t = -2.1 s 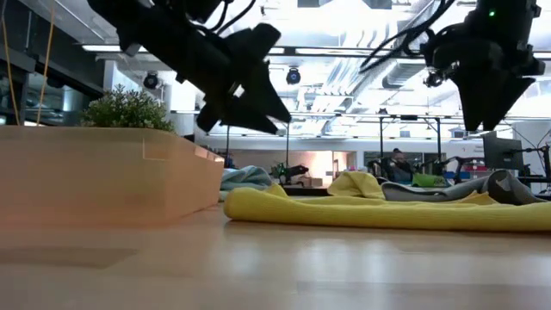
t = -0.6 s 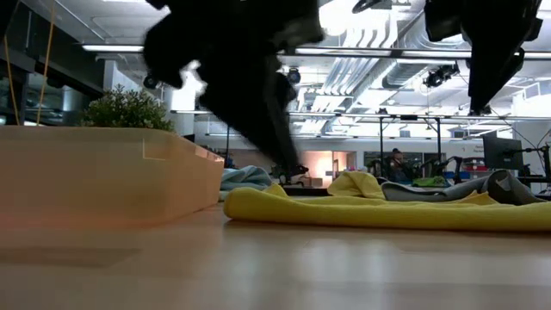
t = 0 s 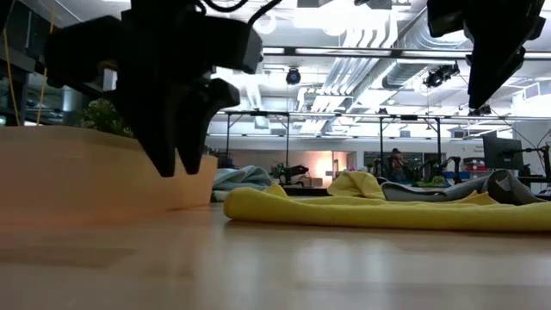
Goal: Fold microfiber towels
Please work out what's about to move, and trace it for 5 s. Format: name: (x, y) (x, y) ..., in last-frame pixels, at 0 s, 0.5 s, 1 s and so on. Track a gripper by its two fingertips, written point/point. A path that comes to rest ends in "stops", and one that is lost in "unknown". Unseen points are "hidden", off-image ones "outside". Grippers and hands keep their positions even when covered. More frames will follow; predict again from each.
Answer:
yellow microfiber towel: (405, 210) (405, 210) (405, 210) (405, 210) (405, 210) (405, 210) (401, 205) (398, 187) (404, 184) (409, 188) (410, 200)
robot's left gripper: (196, 172)/(176, 175) (289, 149)/(279, 149) (279, 206)/(267, 213) (275, 215)/(262, 223) (274, 215)/(263, 223) (268, 219)/(257, 227) (249, 227)/(249, 228) (230, 174)/(230, 174) (275, 167)/(275, 167) (285, 168)/(286, 167) (290, 166)/(291, 166)
robot's right gripper: (473, 96)/(474, 108) (468, 96)/(470, 108) (472, 94)/(471, 107) (539, 90)/(503, 111) outside/(544, 203) outside outside outside outside (546, 174)/(546, 174) (546, 165)/(543, 163)

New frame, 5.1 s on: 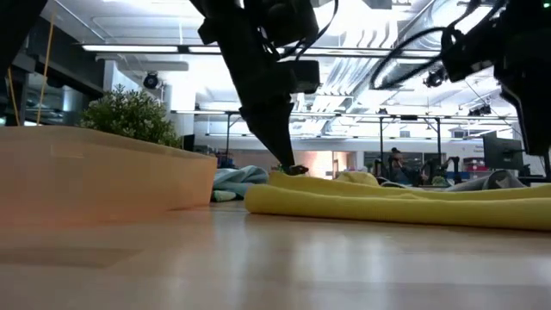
yellow microfiber towel: (410, 203) (410, 203) (410, 203) (409, 203) (401, 203) (393, 203) (407, 203) (421, 203) (435, 202) (446, 195) (447, 188)
robot's left gripper: (291, 164)/(292, 163) (300, 144)/(290, 137) (296, 175)/(286, 180) (276, 191)/(270, 191) (257, 197)/(257, 192) (254, 198)/(256, 191) (256, 197)/(259, 191) (260, 196)/(263, 191) (280, 116)/(281, 107) (297, 187)/(298, 187) (317, 222)/(317, 222)
robot's right gripper: (538, 155)/(535, 154) (540, 74)/(520, 102) outside/(543, 156) outside/(531, 171) (529, 159)/(511, 152) outside (508, 202)/(542, 227) (502, 215)/(524, 230) outside outside (486, 130)/(486, 130)

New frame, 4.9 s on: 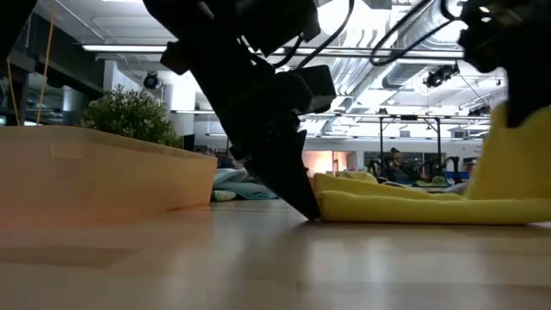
yellow microfiber towel: (455, 189) (419, 180) (406, 186) (400, 192) (399, 192) (399, 196) (390, 184) (375, 161) (339, 123) (194, 53) (79, 94)
robot's left gripper: (316, 222)/(316, 222) (321, 222)/(321, 222) (321, 221)/(321, 221) (291, 202)/(291, 202) (337, 101)/(337, 101) (353, 183)/(353, 183) (330, 225)/(330, 225) (315, 139)/(315, 139) outside outside outside
robot's right gripper: (511, 129)/(512, 129) (378, 136)/(378, 136) (342, 157)/(343, 157) (322, 111)/(350, 147) (448, 134)/(475, 156) (439, 179)/(472, 204) (400, 195)/(439, 225) (415, 185)/(418, 187) (363, 83)/(363, 83) (228, 1)/(228, 1) (111, 35)/(111, 35)

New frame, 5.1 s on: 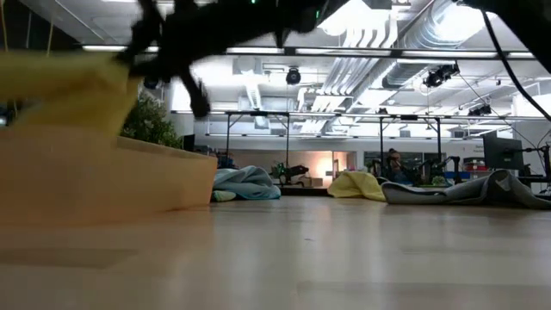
yellow microfiber towel: (59, 108) (77, 170) (77, 171) (78, 174) (79, 176) (79, 176) (80, 176) (76, 177) (53, 177) stops
translucent peach plastic bin: (90, 176) (89, 176) (91, 176) (93, 177) (94, 177) (94, 177) (94, 177) (92, 176) (76, 176) stops
robot's left gripper: outside outside outside outside outside (157, 82)/(157, 82) (139, 197)/(139, 197) (124, 212)/(124, 212) (116, 199)/(116, 199) (147, 94)/(147, 94) outside
robot's right gripper: (108, 67)/(108, 67) (132, 150)/(132, 150) (133, 146)/(135, 148) (140, 124)/(166, 147) (221, 82)/(240, 94) (361, 98)/(366, 105) (382, 100)/(383, 101) (388, 104)/(388, 104) (388, 103)/(388, 103) (381, 81)/(383, 84) (427, 167)/(442, 168)

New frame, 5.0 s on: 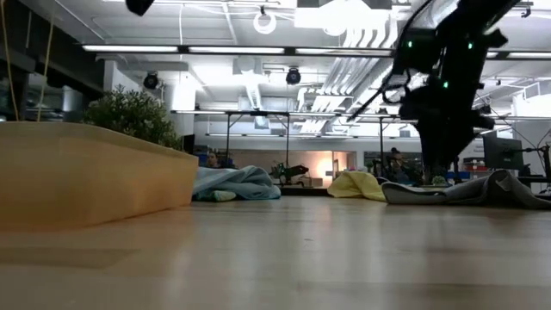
grey microfiber towel: (469, 191) (469, 191) (465, 189) (445, 183) (416, 194) (387, 205) (380, 206) (377, 206) (377, 206) (376, 203) (375, 198)
robot's left gripper: outside outside outside outside (290, 25)/(290, 25) (291, 34)/(291, 34) (271, 96)/(275, 86) (227, 174)/(239, 166) (214, 209)/(220, 211) (214, 212)/(215, 213) (246, 162)/(246, 162)
robot's right gripper: (427, 167)/(442, 168) (429, 199)/(445, 196) (420, 177)/(421, 177) (363, 105)/(363, 105) (302, 59)/(302, 59) (297, 54)/(306, 81) (334, 49)/(345, 76) (351, 58)/(362, 82) (352, 62)/(364, 85) (353, 62)/(364, 86) (382, 66)/(393, 86)

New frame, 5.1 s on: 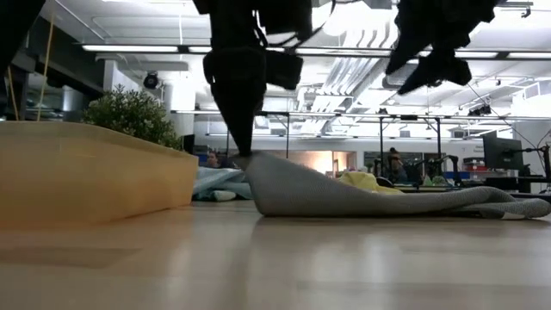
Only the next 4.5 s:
grey microfiber towel: (375, 196) (368, 193) (362, 187) (355, 179) (325, 178) (307, 177) (308, 176) (308, 176) (304, 176) (303, 177)
robot's left gripper: (248, 154)/(248, 154) (248, 139)/(248, 139) (249, 138)/(249, 138) (248, 106)/(248, 106) (252, 82)/(252, 82) (263, 91)/(263, 91) (260, 86)/(260, 86) stops
robot's right gripper: (386, 77)/(398, 95) (365, 162)/(379, 167) (354, 201)/(367, 204) (362, 161)/(362, 161) (373, 91)/(373, 91) (331, 152)/(342, 159) (318, 194)/(326, 197) (337, 192)/(331, 188) (319, 187)/(312, 177) (318, 190)/(307, 180)

